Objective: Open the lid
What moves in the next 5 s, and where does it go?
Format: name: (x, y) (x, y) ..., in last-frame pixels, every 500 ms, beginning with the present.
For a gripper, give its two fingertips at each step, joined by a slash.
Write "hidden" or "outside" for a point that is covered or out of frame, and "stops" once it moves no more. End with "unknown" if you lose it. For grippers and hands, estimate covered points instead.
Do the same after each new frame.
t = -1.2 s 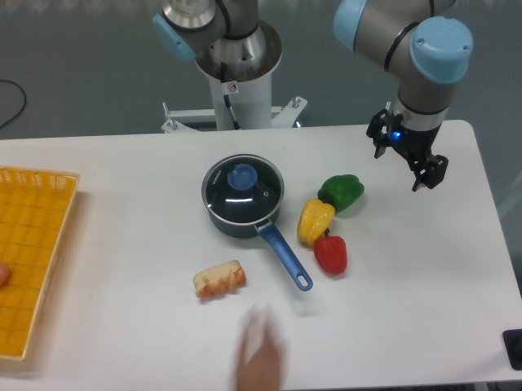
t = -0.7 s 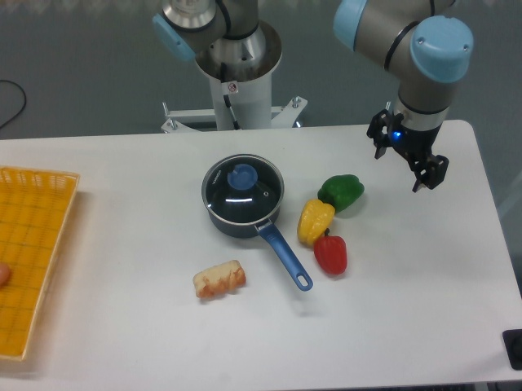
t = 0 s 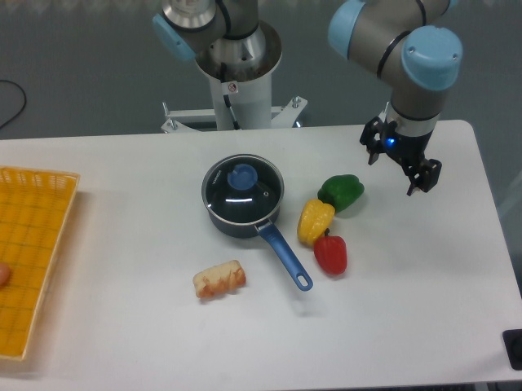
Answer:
gripper: (410, 191)/(374, 163) (360, 200)/(320, 178) (301, 210)/(269, 182) (266, 197)/(238, 168) (253, 191)/(226, 163) (257, 189)/(231, 162) (258, 190)/(232, 163) (262, 192)/(236, 164) (261, 194)/(235, 167) (256, 197)/(230, 169) (255, 197)/(229, 169)

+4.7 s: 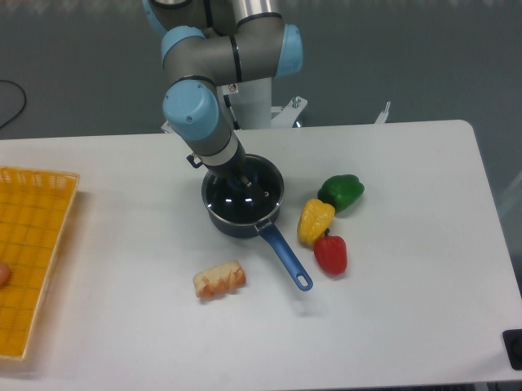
glass lid with blue knob: (242, 189) (242, 189) (242, 189) (242, 189) (242, 188) (242, 188) (241, 187) (246, 189) (253, 191) (273, 195) (304, 200)
gripper: (256, 197)/(230, 169) (252, 197)/(226, 169) (252, 195)/(227, 167) (252, 192)/(228, 164) (253, 191)/(229, 164) (252, 190)/(232, 165) (252, 190)/(235, 169) (257, 192)/(239, 172) (261, 192)/(245, 173) (279, 192)/(261, 174) (316, 201)/(296, 182)

